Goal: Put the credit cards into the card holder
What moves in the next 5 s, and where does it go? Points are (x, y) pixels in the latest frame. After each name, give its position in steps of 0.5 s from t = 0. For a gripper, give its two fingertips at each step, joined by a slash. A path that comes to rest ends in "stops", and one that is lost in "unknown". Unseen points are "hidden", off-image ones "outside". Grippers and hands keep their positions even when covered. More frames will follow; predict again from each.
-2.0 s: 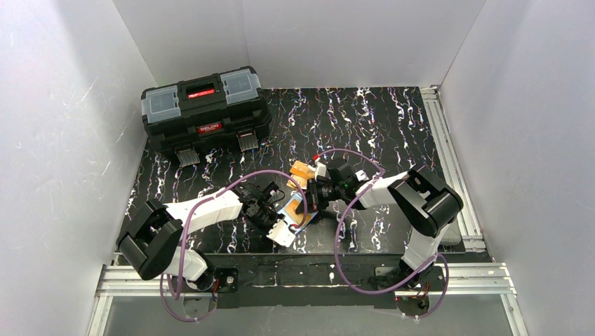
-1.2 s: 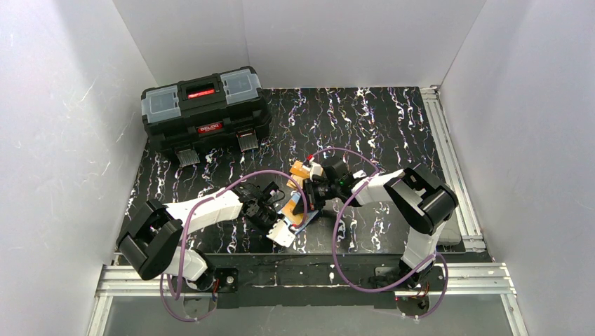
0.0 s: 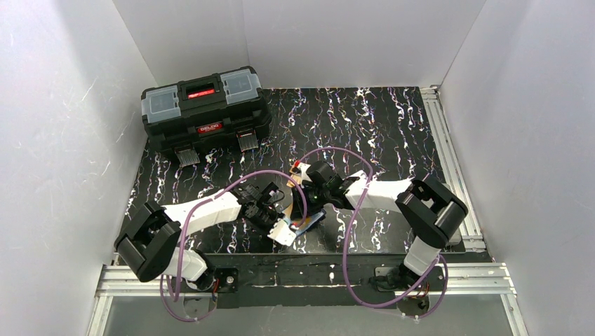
right gripper: (293, 215)/(298, 217) (295, 216)/(300, 217) (299, 215)/(305, 216) (299, 215)/(304, 215) (304, 215)/(311, 216) (305, 217)/(312, 218) (302, 219)/(310, 220) (298, 221)/(306, 222) (295, 224)/(303, 224) stops

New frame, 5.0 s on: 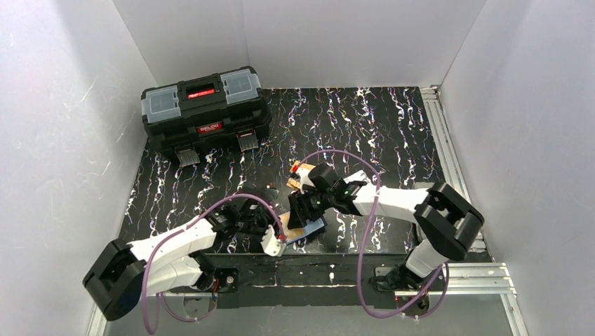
left gripper: (283, 233)/(280, 225) (278, 225)/(279, 212) (303, 179)/(315, 169) (323, 158)/(348, 143) (334, 169)/(351, 152) (339, 172)/(352, 160) (343, 176)/(354, 169) (344, 177)/(353, 172) (344, 179)/(353, 174) (346, 181)/(355, 177) (347, 183)/(356, 177)
right gripper: (290, 226)/(299, 226) (312, 184)/(327, 184) (351, 183)/(366, 188) (354, 185)/(373, 197) (362, 186)/(376, 200) (362, 185)/(373, 199) (362, 184)/(370, 197) (359, 183)/(367, 194) (356, 182)/(363, 193) (358, 182)/(363, 195) (358, 185)/(362, 198)

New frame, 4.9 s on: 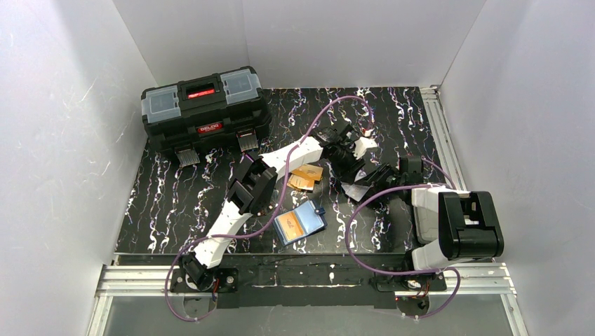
silver-grey credit card: (355, 186) (356, 186) (357, 186) (358, 187) (357, 183) (309, 181) (297, 191) (296, 191) (292, 186) stops
left gripper: (347, 183)/(356, 177) (347, 184)/(357, 177) (346, 184)/(357, 177) (344, 186)/(357, 177) (329, 177)/(347, 161) (265, 170)/(293, 170) (260, 183)/(289, 188) (261, 182)/(288, 188) (276, 181)/(288, 183) (282, 182)/(289, 181) (283, 181)/(290, 180)
right gripper: (358, 184)/(363, 198) (357, 190)/(362, 201) (358, 193)/(363, 203) (360, 198)/(366, 206) (360, 187)/(364, 190) (311, 186)/(313, 189) (298, 190)/(301, 192) (297, 191)/(300, 194) (293, 188)/(298, 191) stops

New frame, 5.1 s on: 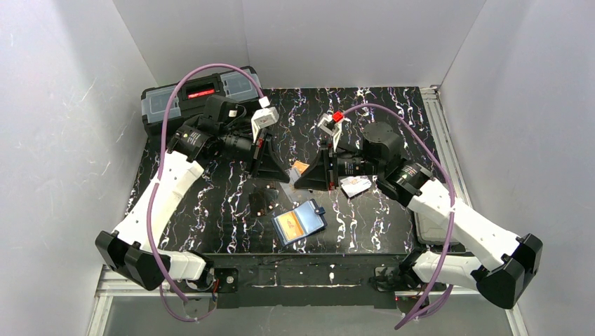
silver-grey credit card: (294, 187) (299, 182) (306, 184) (313, 194) (313, 199) (314, 202) stops
left gripper: (284, 181)/(290, 180) (268, 197)/(284, 196) (262, 216)/(281, 209) (275, 228)/(286, 211) (279, 229)/(289, 212) (282, 229)/(290, 214) (284, 228)/(291, 217) stops
right gripper: (295, 185)/(297, 187) (300, 182)/(303, 186) (309, 187)/(312, 190) (317, 197)/(320, 201) (317, 202)/(320, 205) (317, 205)/(321, 208) (318, 207)/(322, 209) stops

